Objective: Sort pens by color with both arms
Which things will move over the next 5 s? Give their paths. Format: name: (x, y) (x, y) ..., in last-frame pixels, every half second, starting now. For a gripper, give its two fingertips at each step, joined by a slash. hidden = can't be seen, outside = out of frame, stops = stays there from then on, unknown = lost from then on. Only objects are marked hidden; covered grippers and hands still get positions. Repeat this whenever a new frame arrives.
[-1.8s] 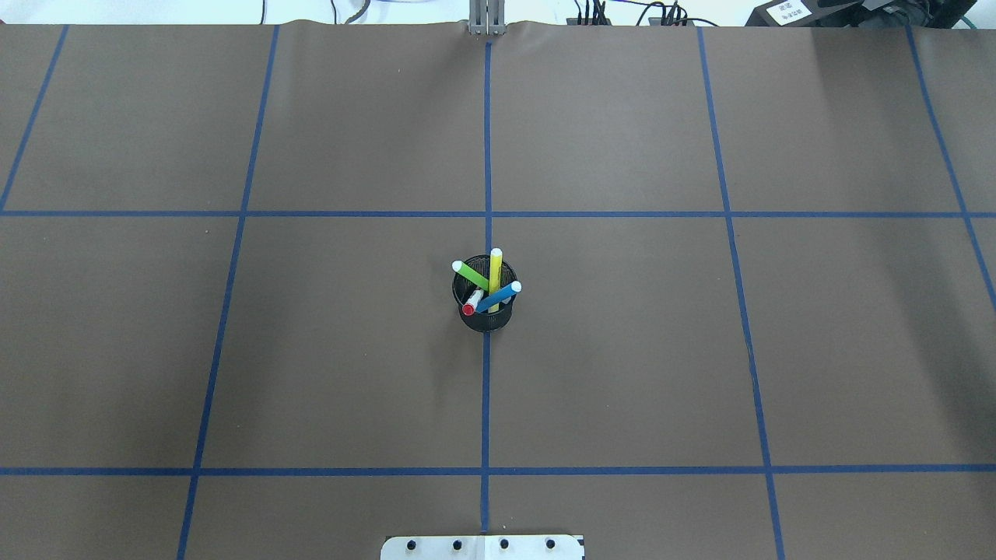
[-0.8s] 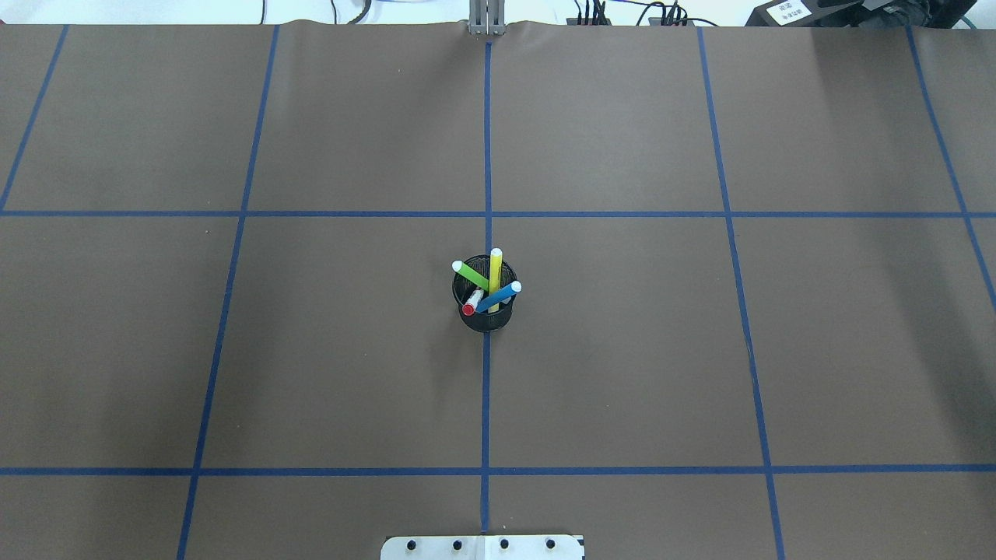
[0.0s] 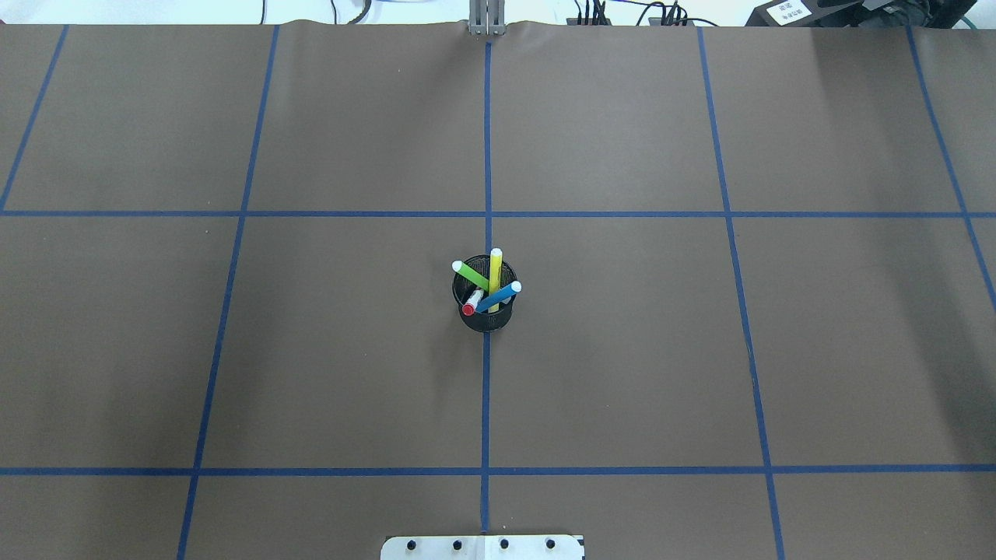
robot's right gripper: outside (985, 218)/outside (863, 219)/(909, 221) (703, 217)/(754, 226) (581, 265)/(636, 280) (515, 289)/(572, 307) (506, 292)/(554, 306) (505, 293)/(547, 303) (507, 291)/(541, 299) (493, 285)/(528, 292) (498, 284)/(513, 287)

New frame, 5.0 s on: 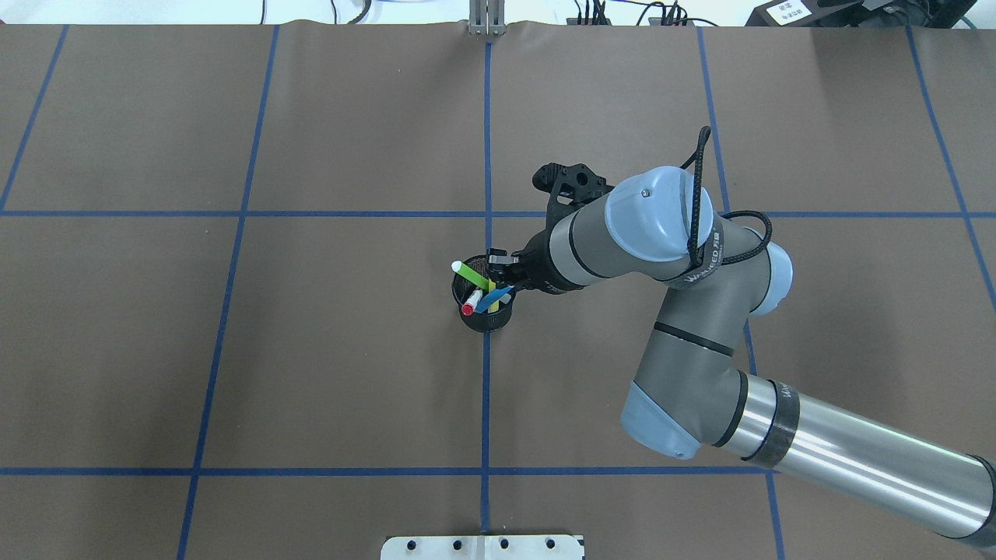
blue pen: (493, 299) (496, 277) (528, 196) (559, 131) (573, 108) (587, 85) hidden hidden hidden (574, 137) (574, 137)
white marker with red cap: (475, 300) (470, 285) (461, 273) stops
robot's left gripper: outside outside outside outside (18, 176)/(75, 160) (188, 194)/(244, 161) (278, 222)/(334, 183) (356, 246)/(411, 209) (393, 262)/(447, 229) (410, 267)/(453, 240) (430, 266)/(446, 257)
robot's right gripper: (498, 283)/(512, 286) (504, 266)/(516, 268) (541, 176)/(552, 180) (583, 96)/(594, 100) (607, 59)/(619, 60) (607, 54)/(618, 55) (592, 94)/(603, 95) (583, 110)/(593, 110) (567, 115)/(604, 115) (573, 116)/(629, 112) (616, 105)/(673, 101)

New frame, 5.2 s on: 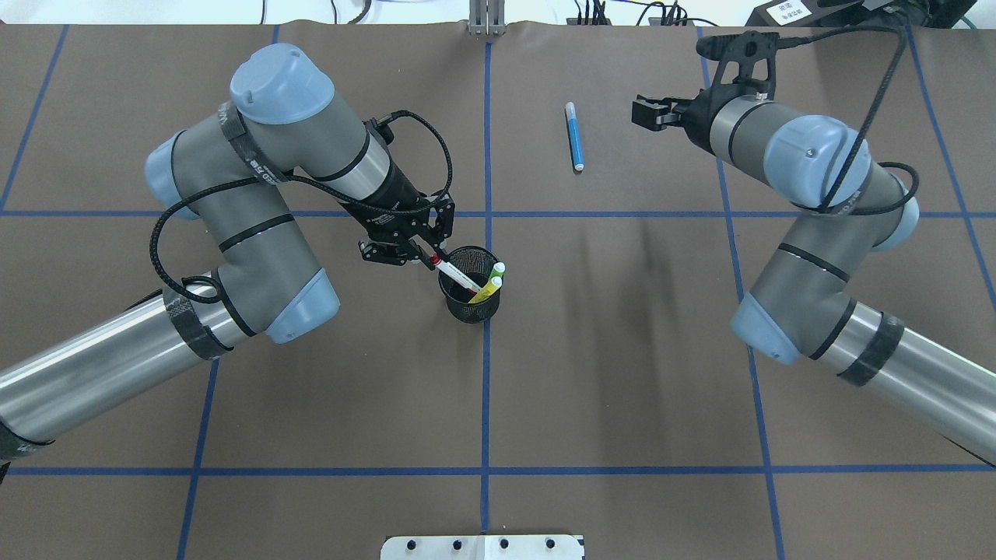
white marker with red cap: (461, 277) (459, 231) (429, 132) (416, 81) hidden hidden hidden hidden (542, 154) stops
robot's left gripper: (434, 264)/(445, 258) (436, 232)/(448, 225) (391, 123)/(402, 114) (400, 73)/(410, 64) (453, 75)/(464, 67) (484, 100)/(494, 95) (498, 128)/(508, 123) (509, 142)/(522, 136) (505, 132)/(558, 110) (411, 97)/(466, 71) (250, 93)/(306, 70)
robot's right gripper: (638, 103)/(695, 97) (672, 95)/(730, 88) (733, 104)/(791, 100) (797, 136)/(849, 139) (804, 147)/(854, 158) (764, 130)/(815, 155) (727, 141)/(779, 168) (718, 142)/(770, 169) (710, 141)/(762, 169) (639, 155)/(695, 181) (526, 198)/(588, 217)

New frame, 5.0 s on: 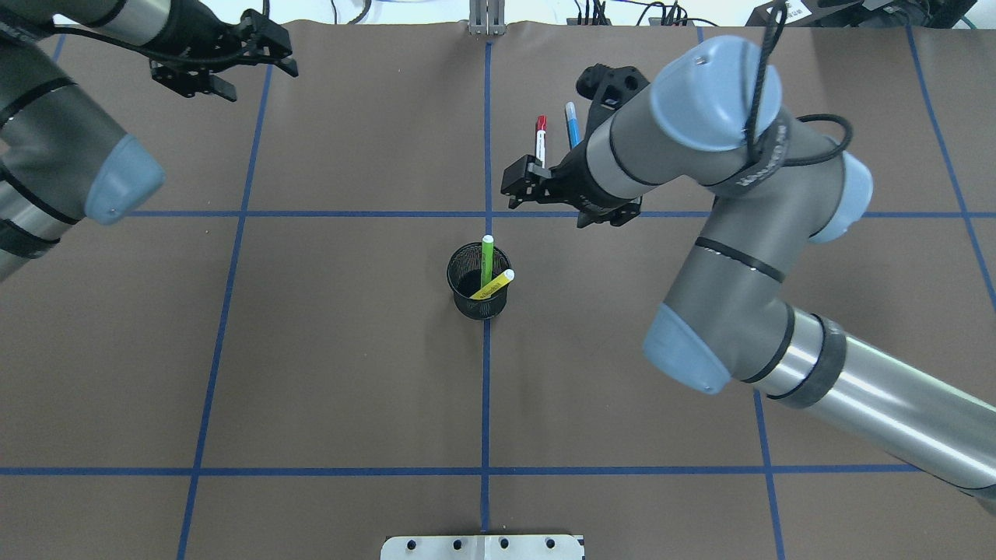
green pen: (487, 266) (487, 266) (487, 266) (487, 266) (487, 266) (487, 266) (486, 266) (483, 262) (485, 247) (486, 172) (487, 107)
robot's left gripper: (241, 94)/(297, 72) (184, 107)/(241, 89) stops
robot's right gripper: (518, 202)/(581, 219) (476, 234)/(535, 244) (474, 249)/(517, 248) (470, 244)/(510, 238) (475, 244)/(512, 237) (468, 241)/(503, 235) (467, 241)/(491, 238) (474, 241)/(486, 239) (477, 207)/(489, 206) (480, 122)/(493, 122) (488, 34)/(502, 33)

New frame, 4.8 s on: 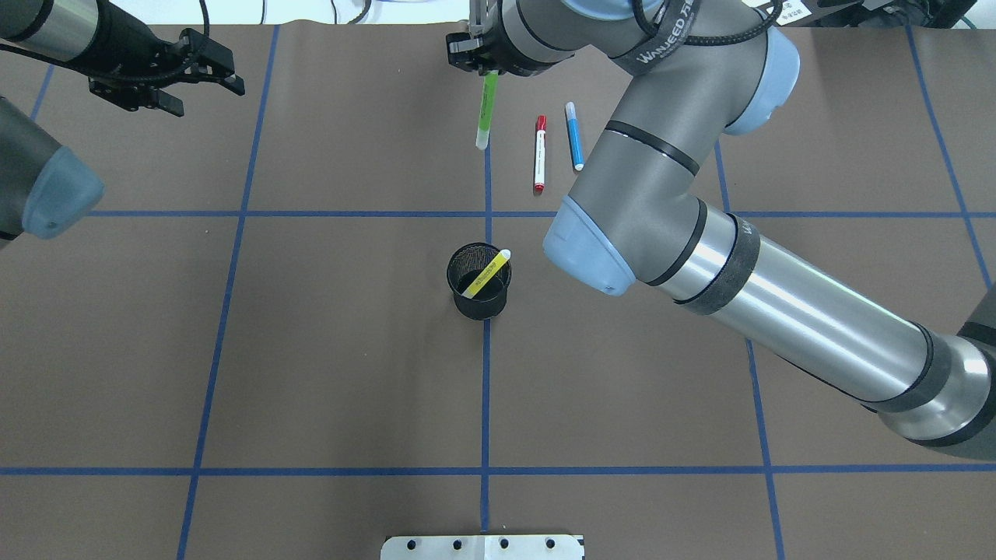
green pen: (487, 107) hidden hidden hidden hidden hidden (487, 157) (487, 157) (487, 157) hidden hidden
robot's left gripper: (185, 109)/(241, 90) (178, 111)/(234, 92) (170, 120)/(226, 99) (167, 123)/(223, 103) (167, 123)/(223, 102) (167, 122)/(223, 102) (168, 122)/(224, 101) (191, 128)/(246, 99) (257, 146)/(319, 116) (372, 206)/(435, 177) (469, 230)/(523, 207)
robot's right gripper: (484, 67)/(497, 66) (489, 14)/(502, 14) (481, 28)/(493, 27) (479, 67)/(490, 65) (482, 81)/(493, 80) (486, 89)/(498, 87) (471, 122)/(523, 112) (495, 142)/(552, 129) (579, 149)/(633, 137) (663, 150)/(713, 144) (719, 148)/(767, 146)

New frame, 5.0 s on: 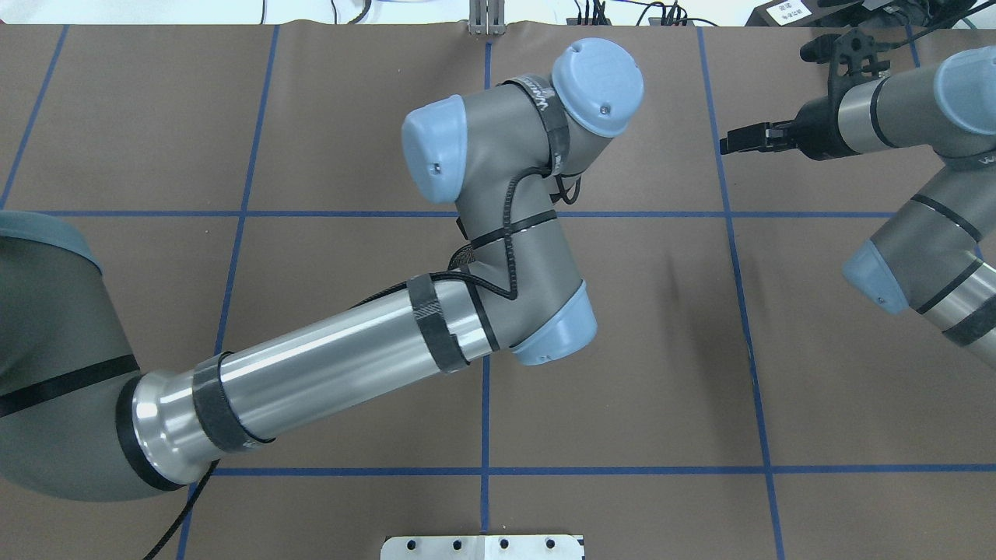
yellow pen: hidden (486, 274) (486, 274) (487, 276) (487, 278) (487, 279) (485, 280) (497, 268) hidden (414, 140) hidden
robot's left gripper: (472, 232)/(525, 209) (483, 250)/(527, 233) (484, 253)/(509, 243) (489, 252)/(499, 248) (487, 255)/(504, 248) (487, 266)/(513, 256) (496, 266)/(507, 262) (500, 261)/(511, 257) (487, 220)/(500, 215) (405, 143)/(419, 139) (381, 91)/(393, 87)

